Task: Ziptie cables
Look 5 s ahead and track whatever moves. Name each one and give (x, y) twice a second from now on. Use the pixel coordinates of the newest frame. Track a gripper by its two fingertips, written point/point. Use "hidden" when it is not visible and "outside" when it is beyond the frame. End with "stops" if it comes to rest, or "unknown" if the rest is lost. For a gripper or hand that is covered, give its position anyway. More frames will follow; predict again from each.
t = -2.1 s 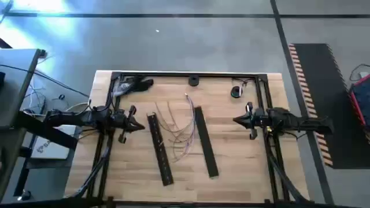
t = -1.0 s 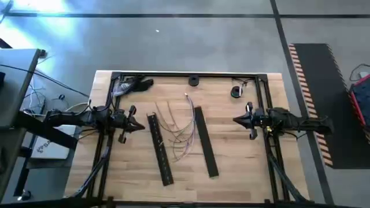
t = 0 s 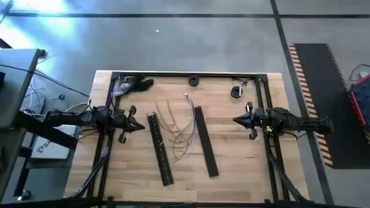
flat black duct cover: (206, 142) (206, 142) (206, 142) (206, 142) (206, 142) (207, 141) (210, 138) (214, 134) (217, 131) (218, 129) (218, 127)
black zip tie: (174, 121) (174, 121) (174, 121) (174, 121) (174, 121) (174, 121) (173, 123) (172, 127) (171, 131) stops
right gripper: (233, 119)/(233, 120) (251, 105)/(251, 106) (237, 107)/(237, 108) (213, 116)/(214, 128) (202, 126)/(207, 145) (201, 132)/(209, 145) (204, 132)/(209, 141) (207, 128)/(210, 136) (210, 124)/(210, 131) (218, 124)/(216, 133) (225, 123)/(222, 135)

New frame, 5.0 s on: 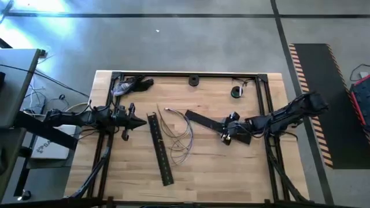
flat black duct cover: (218, 127) (215, 121) (208, 108) (208, 106) (210, 102) (212, 98) stops
multicoloured cable bundle: (180, 135) (180, 135) (179, 135) (179, 135) (179, 135) (179, 135) (179, 135) (179, 135) (183, 134) (194, 132) (204, 130)
black zip tie: (171, 131) (171, 131) (171, 131) (171, 131) (171, 131) (171, 131) (171, 131) (171, 131) (172, 133) (177, 139) (182, 144)
left gripper: (147, 122)/(147, 123) (147, 122)/(147, 123) (147, 122)/(147, 123) (147, 122)/(147, 123) (147, 121)/(147, 121) (147, 120)/(147, 120) (147, 121)/(147, 122) (147, 122)/(147, 123) (148, 122)/(148, 123) (150, 120)/(150, 121) (153, 118)/(153, 119)
right gripper: (225, 123)/(222, 135) (220, 118)/(218, 127) (213, 105)/(212, 113) (209, 105)/(207, 113) (196, 107)/(195, 114) (183, 109)/(183, 115) (176, 109)/(176, 113) (168, 109)/(168, 112) (169, 108)/(169, 110) (181, 105)/(181, 107) (194, 103)/(194, 105)

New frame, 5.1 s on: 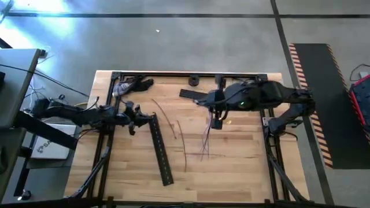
slotted black cable duct: (160, 149) (160, 149) (160, 149) (160, 149) (160, 149) (160, 149) (160, 149) (156, 148) (147, 144) (142, 141) (139, 140)
multicoloured cable bundle: (206, 130) (195, 132) (182, 134) (186, 136) (190, 138) (193, 140) stops
left gripper: (153, 117)/(153, 118) (153, 116)/(153, 118) (150, 113)/(150, 114) (149, 116)/(152, 119) (148, 119)/(154, 123) (148, 122)/(156, 127) (148, 126)/(159, 130) (145, 131)/(156, 132) (138, 129)/(148, 128) (135, 125)/(146, 125) (141, 138)/(153, 141)
right gripper: (196, 102)/(196, 104) (191, 110)/(191, 112) (187, 112)/(187, 114) (200, 115)/(198, 119) (213, 117)/(208, 125) (223, 118)/(217, 128) (223, 117)/(217, 125) (223, 119)/(217, 127) (223, 120)/(217, 128) (222, 119)/(217, 127) (219, 119)/(214, 126)

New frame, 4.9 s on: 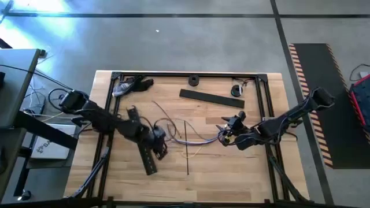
slotted black cable duct: (142, 141) (128, 135) stops
left gripper: (145, 138)/(156, 141) (129, 138)/(138, 142) (133, 135)/(140, 140) (134, 135)/(141, 140) (131, 138)/(138, 144) (138, 129)/(145, 136) (152, 124)/(155, 132) (161, 128)/(163, 136) (165, 133)/(166, 142) (162, 136)/(163, 146) (165, 137)/(167, 146)
right gripper: (221, 118)/(216, 125) (210, 122)/(208, 131) (197, 123)/(195, 132) (188, 124)/(187, 132) (186, 127)/(186, 135) (187, 126)/(186, 133) (187, 128)/(187, 132) (185, 136)/(186, 139) (192, 133)/(192, 138) (204, 129)/(203, 136) (206, 131)/(205, 137)

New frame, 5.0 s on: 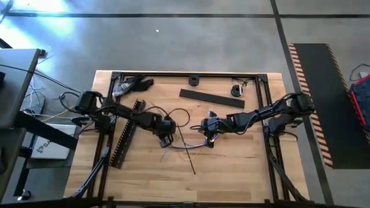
black zip tie: (186, 148) (186, 148) (186, 148) (186, 147) (185, 145) (184, 143) (184, 142) (184, 142) (184, 142) (186, 140) (191, 136)
left gripper: (165, 137)/(167, 146) (162, 140)/(163, 145) (163, 141)/(163, 144) (160, 141)/(160, 144) (159, 141)/(160, 144) (158, 141)/(159, 144) (156, 138)/(157, 141) (154, 134)/(155, 137) (151, 134)/(153, 138) stops
right gripper: (206, 131)/(205, 137) (205, 131)/(204, 137) (201, 130)/(200, 136) (196, 131)/(196, 135) (193, 132)/(194, 136) (191, 134)/(193, 138) (191, 131)/(193, 135) (186, 122)/(187, 127) (174, 118)/(176, 124) (175, 118)/(177, 122) (181, 118)/(182, 122)

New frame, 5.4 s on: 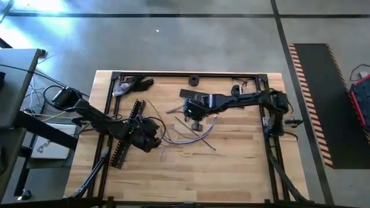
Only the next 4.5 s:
black zip tie: (195, 133) (196, 133) (197, 133) (198, 131) (198, 131) (198, 130) (200, 129) (201, 131) (202, 135) (203, 135)
left gripper: (150, 135)/(153, 140) (156, 131)/(158, 138) (166, 128)/(167, 135) (171, 128)/(172, 134) (176, 127)/(178, 132) (177, 127)/(180, 131) (180, 130)/(183, 134) (193, 140)/(193, 144) (202, 142)/(202, 150) (204, 146)/(204, 150)
right gripper: (186, 118)/(187, 121) (205, 140)/(206, 143) (204, 145)/(205, 147) (201, 144)/(202, 146) (200, 143)/(202, 145) (200, 142)/(202, 143) (201, 142)/(202, 143) (200, 146)/(201, 148) (201, 147)/(201, 148) (204, 148)/(205, 150)

